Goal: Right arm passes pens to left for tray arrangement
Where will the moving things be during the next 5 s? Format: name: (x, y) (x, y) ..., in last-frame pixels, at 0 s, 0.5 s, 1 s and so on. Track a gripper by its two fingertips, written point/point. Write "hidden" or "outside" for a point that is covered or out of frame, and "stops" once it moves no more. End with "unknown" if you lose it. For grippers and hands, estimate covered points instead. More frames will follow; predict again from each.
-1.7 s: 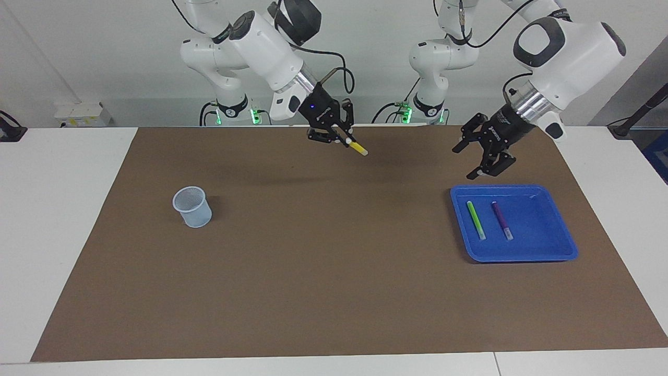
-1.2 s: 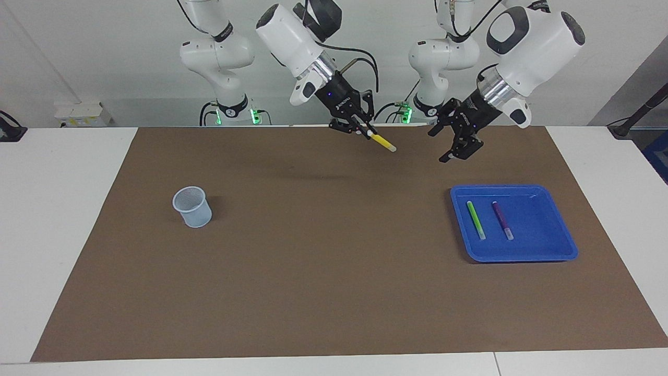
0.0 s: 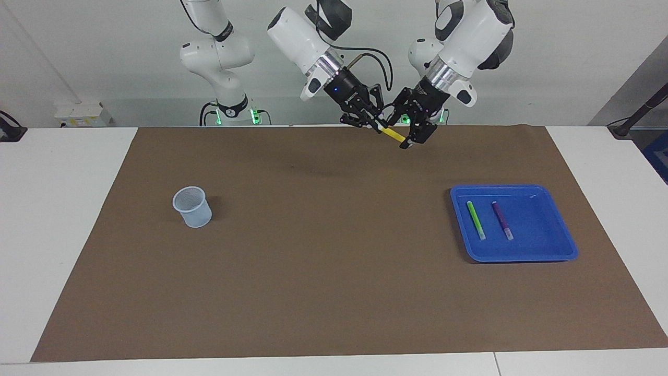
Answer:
yellow pen: (394, 135) (394, 135) (394, 135) (394, 135) (398, 136) (413, 137) (433, 139) (475, 145) (506, 158) (521, 185) (524, 198)
robot's left gripper: (403, 147)/(391, 126) (396, 146)/(386, 130) (391, 141)/(389, 137) (392, 141)/(390, 137) (393, 142)/(391, 137) (406, 145)/(404, 141) (433, 143)/(433, 140) (473, 141)/(476, 139) (501, 155)/(505, 154) (515, 182)/(520, 182) (519, 199)/(524, 198)
robot's right gripper: (382, 131)/(387, 127) (382, 132)/(387, 128) (382, 132)/(387, 128) (383, 131)/(388, 127) (384, 130)/(389, 127) (373, 136)/(391, 122) (343, 148)/(369, 128) (299, 152)/(327, 137) (261, 157)/(290, 145) (222, 165)/(255, 154) (224, 169)/(258, 158)

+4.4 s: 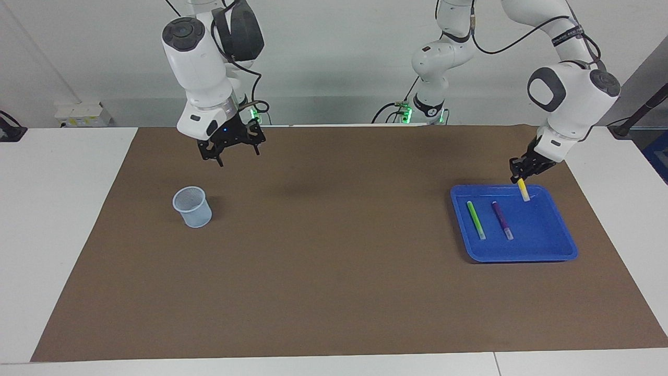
yellow pen: (521, 184) (524, 197) (527, 211) (529, 221) stops
robot's left gripper: (514, 179)/(519, 179) (518, 197)/(523, 196) (523, 210)/(528, 210) (524, 221)/(529, 220) (522, 223)/(531, 222) (517, 222)/(543, 220) (528, 216)/(556, 214) (538, 198)/(568, 196) (537, 180)/(569, 176) (528, 158)/(561, 153) (505, 158)/(539, 153)
robot's right gripper: (225, 162)/(258, 151) (226, 170)/(259, 158) (222, 163)/(255, 153) (219, 162)/(252, 152) (208, 168)/(242, 160) (198, 164)/(234, 157) (165, 154)/(203, 149) (145, 153)/(183, 150) stops

